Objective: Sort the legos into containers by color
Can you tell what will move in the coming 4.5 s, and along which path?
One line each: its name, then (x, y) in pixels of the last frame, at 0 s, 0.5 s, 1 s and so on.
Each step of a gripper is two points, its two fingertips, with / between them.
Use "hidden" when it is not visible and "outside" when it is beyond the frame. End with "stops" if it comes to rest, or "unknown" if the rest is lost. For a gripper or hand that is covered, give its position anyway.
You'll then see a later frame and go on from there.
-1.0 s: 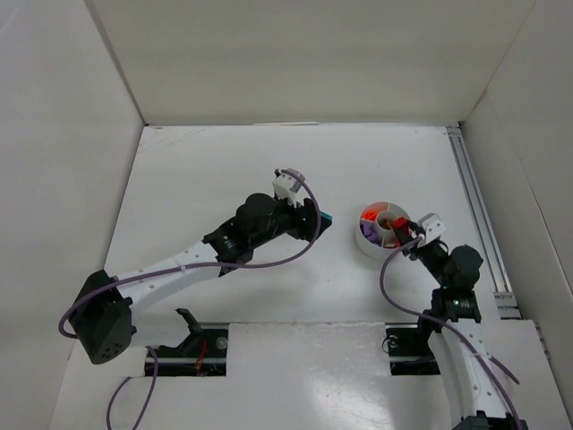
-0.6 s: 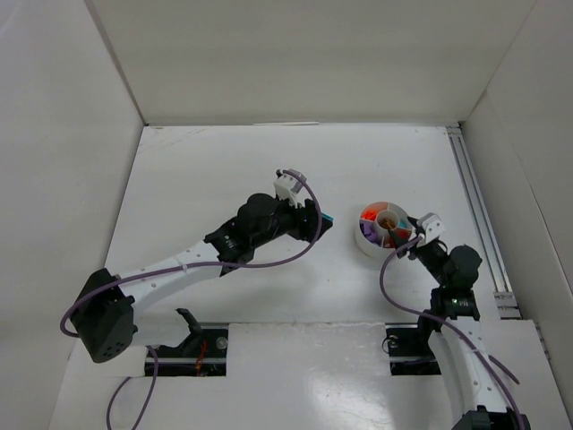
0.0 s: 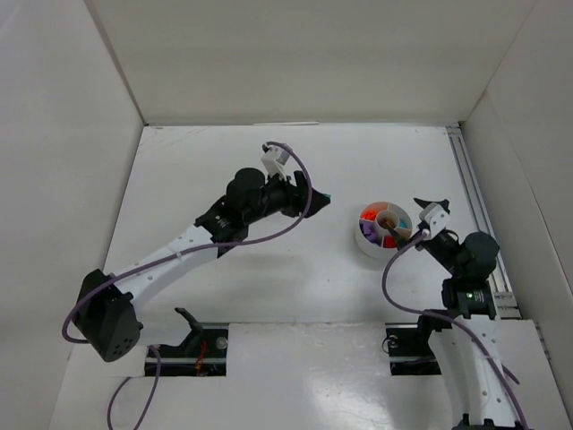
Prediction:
teal lego brick: (325, 198) (342, 226) (355, 230) (361, 225) (381, 201) (403, 189) (401, 202) (400, 211) hidden (399, 216)
robot's left gripper: (313, 196)/(328, 200) (340, 228)/(347, 228) (353, 229)/(357, 230) (354, 226)/(358, 226) (339, 207)/(347, 211) (268, 190)/(296, 184) (233, 203)/(264, 191) (232, 207)/(263, 195) (232, 206)/(263, 194) (199, 217)/(229, 199)
robot's right gripper: (385, 223)/(411, 199) (363, 244)/(375, 211) (344, 239)/(350, 215) (345, 229)/(347, 219) (349, 219)/(352, 209) (405, 195)/(413, 190) (398, 208)/(404, 204) (394, 214)/(406, 207) (395, 206)/(414, 194) (428, 199)/(464, 187)

